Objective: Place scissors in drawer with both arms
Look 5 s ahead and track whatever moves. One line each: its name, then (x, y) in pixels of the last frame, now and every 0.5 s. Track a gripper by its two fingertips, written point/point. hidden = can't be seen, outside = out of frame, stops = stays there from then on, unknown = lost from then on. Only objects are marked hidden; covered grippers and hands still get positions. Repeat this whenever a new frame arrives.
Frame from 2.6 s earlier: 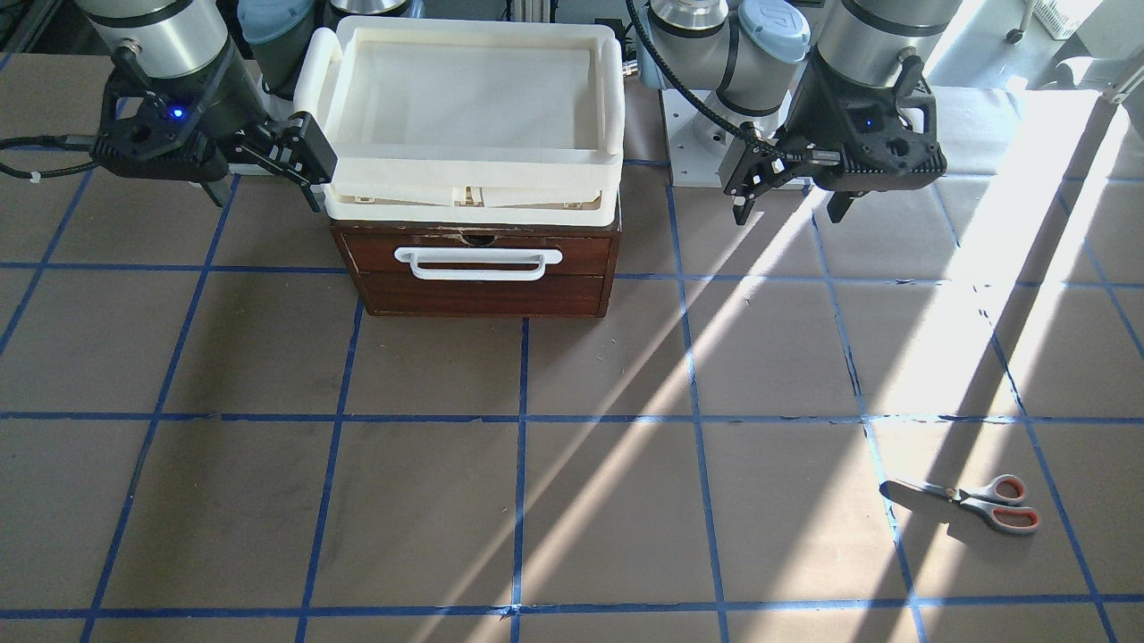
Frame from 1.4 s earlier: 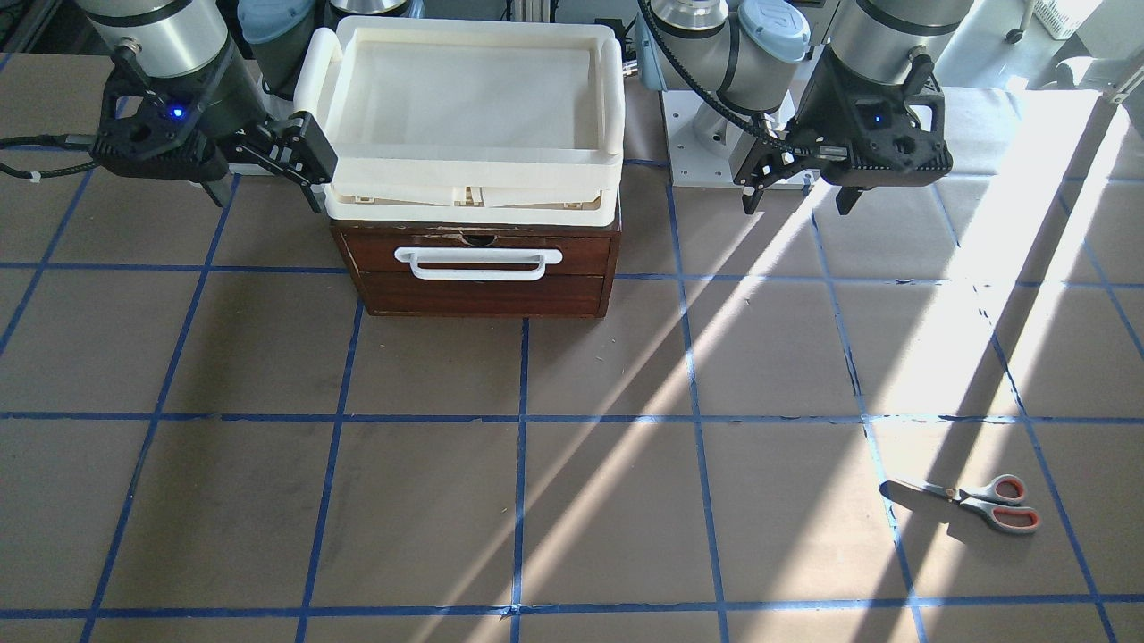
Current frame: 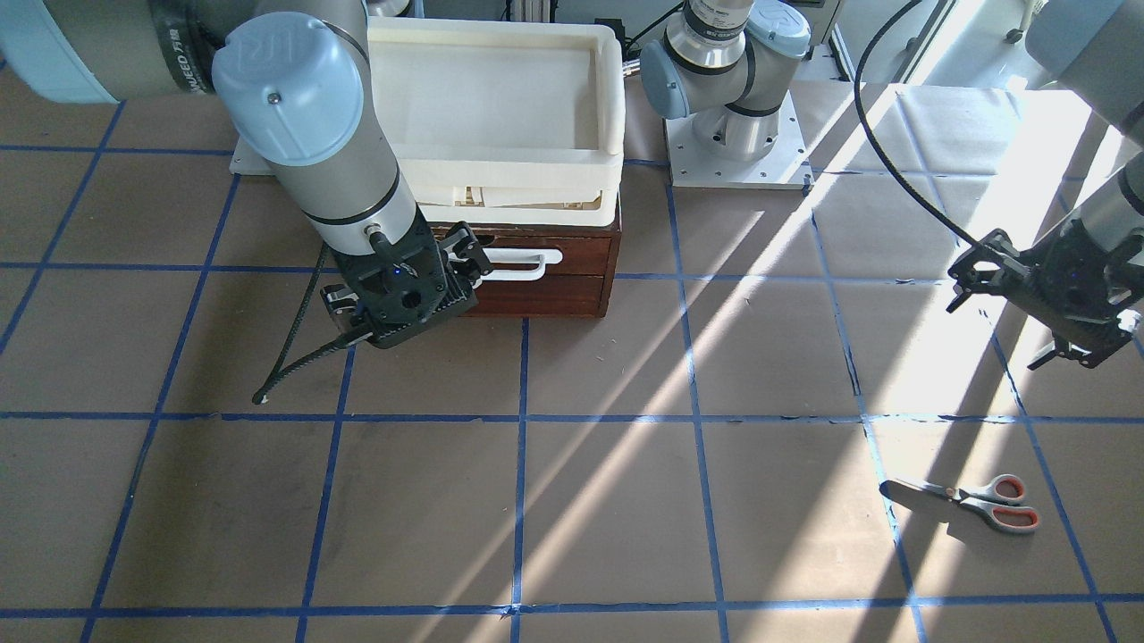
wooden drawer with white handle: (477, 211) (477, 211) (477, 211) (477, 211) (477, 211) (477, 211) (477, 212) (477, 213) (477, 220) (475, 236) (473, 255)
robot's left gripper: (1026, 361)/(951, 311) (1050, 438)/(995, 374) (1034, 499)/(998, 432) (1004, 519)/(979, 454) (981, 526)/(962, 463) (973, 526)/(956, 466) (975, 525)/(958, 465) (973, 522)/(957, 467) (970, 512)/(962, 484) (977, 512)/(970, 488) (983, 513)/(975, 488)
robot's right gripper: (466, 299)/(390, 335) (491, 287)/(455, 354) (483, 282)/(475, 354) (480, 268)/(485, 338) (476, 261)/(485, 330) (476, 255)/(481, 323) (477, 255)/(481, 319) (478, 272)/(480, 315) (477, 283)/(479, 319) (475, 305)/(477, 343) (473, 331)/(476, 369)

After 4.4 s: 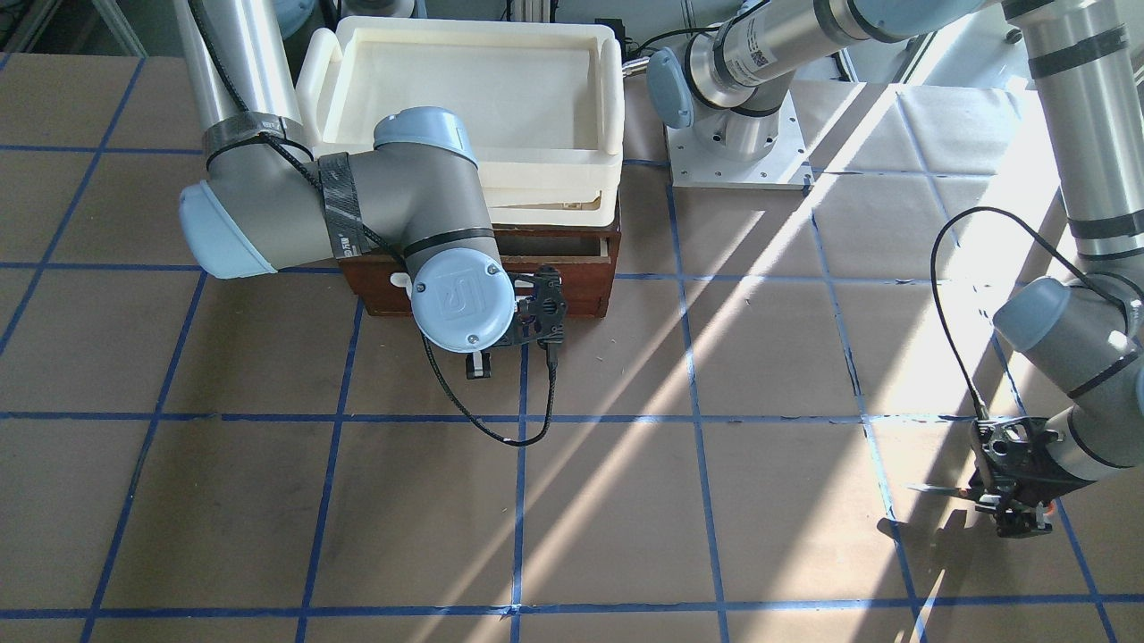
scissors with orange-grey handles: (989, 498) (976, 487) (964, 476) (952, 461) (945, 435) (942, 431) (941, 431) (940, 430) (939, 430) (938, 430) (909, 428)
wooden drawer with white handle: (475, 230) (473, 249) (471, 268) (470, 287) (468, 302) (468, 308) stops
robot's left gripper: (975, 512)/(968, 488) (984, 513)/(977, 488) (961, 504)/(954, 477) (937, 475)/(930, 447) (932, 451)/(926, 424) stops
robot's right gripper: (475, 298)/(477, 335) (473, 324)/(475, 362) (467, 350)/(471, 388) (468, 372)/(472, 410) (466, 391)/(471, 430) (457, 398)/(463, 437) (461, 406)/(467, 441) (463, 412)/(469, 447) (463, 411)/(470, 453) (461, 399)/(469, 466) (444, 365)/(419, 438)

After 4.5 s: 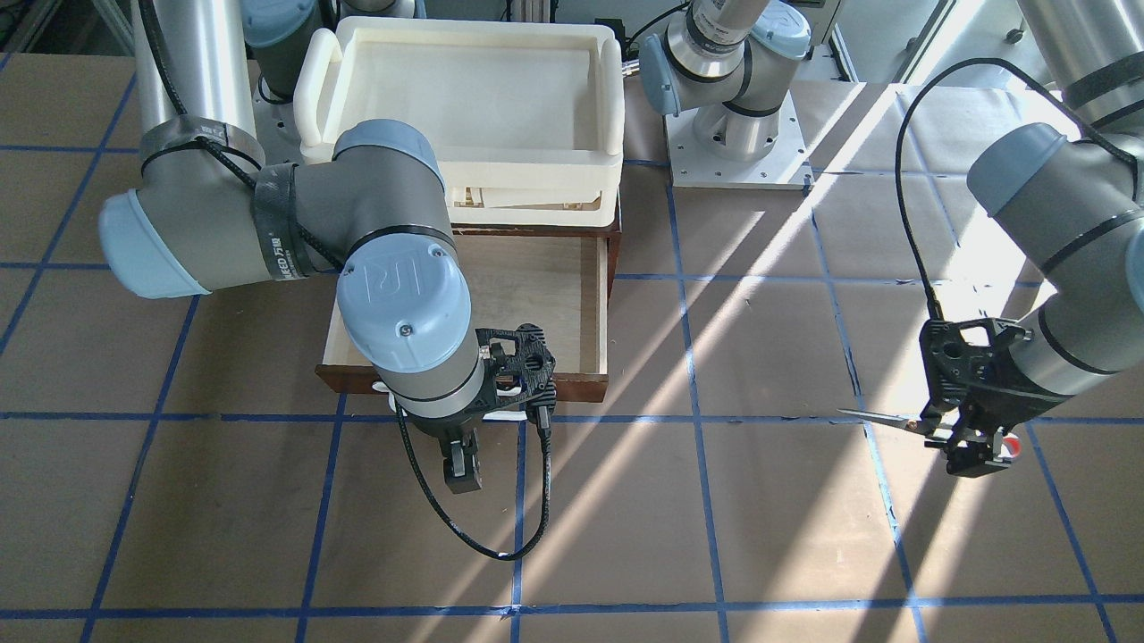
scissors with orange-grey handles: (938, 430) (909, 428) (880, 425) (812, 406) (711, 375) (627, 346) (573, 321) (537, 303) (527, 296) stops
robot's left gripper: (926, 449)/(920, 422) (924, 449)/(919, 422) (894, 444)/(891, 416) (790, 434)/(791, 406) (693, 404)/(696, 377) (604, 362)/(608, 336) (547, 336)/(551, 311) (529, 320)/(535, 297) (516, 312)/(522, 289) (511, 311)/(518, 288) (507, 319)/(517, 285)
robot's right gripper: (461, 399)/(469, 466) (444, 365)/(419, 438) (418, 276)/(354, 336) (388, 217)/(299, 248) (344, 209)/(248, 214) stops

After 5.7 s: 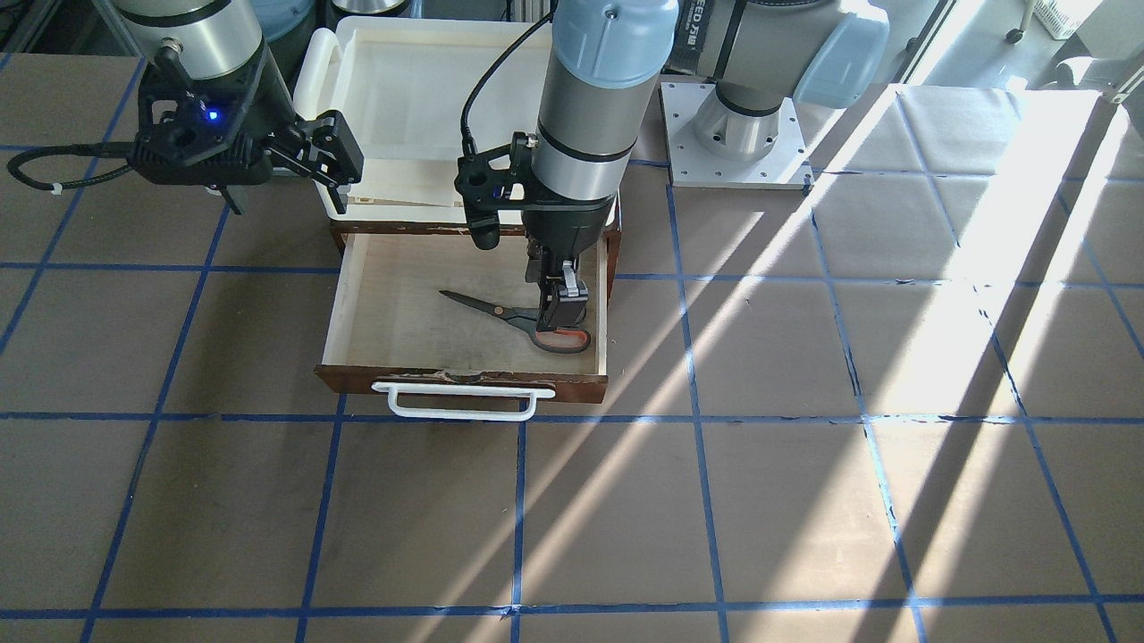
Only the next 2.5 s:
robot's left gripper: (543, 327)/(533, 282) (650, 322)/(593, 282) (793, 287)/(704, 268) (873, 285)/(788, 279) (853, 258)/(768, 255) (826, 244)/(743, 240)

